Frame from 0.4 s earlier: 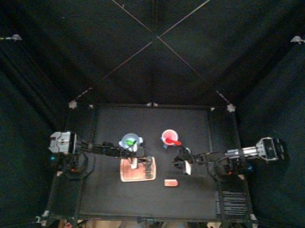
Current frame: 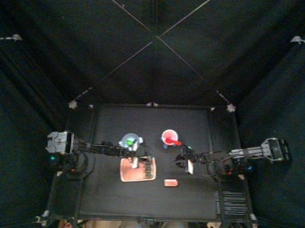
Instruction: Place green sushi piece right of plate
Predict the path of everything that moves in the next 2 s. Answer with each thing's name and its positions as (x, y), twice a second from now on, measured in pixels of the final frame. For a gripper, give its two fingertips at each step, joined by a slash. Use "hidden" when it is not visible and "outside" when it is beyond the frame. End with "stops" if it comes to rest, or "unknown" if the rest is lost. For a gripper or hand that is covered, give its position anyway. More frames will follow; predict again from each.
left gripper: (151, 161)/(151, 159) (163, 159)/(163, 158) (168, 162)/(168, 157) (165, 164)/(166, 157) (160, 165)/(161, 156)

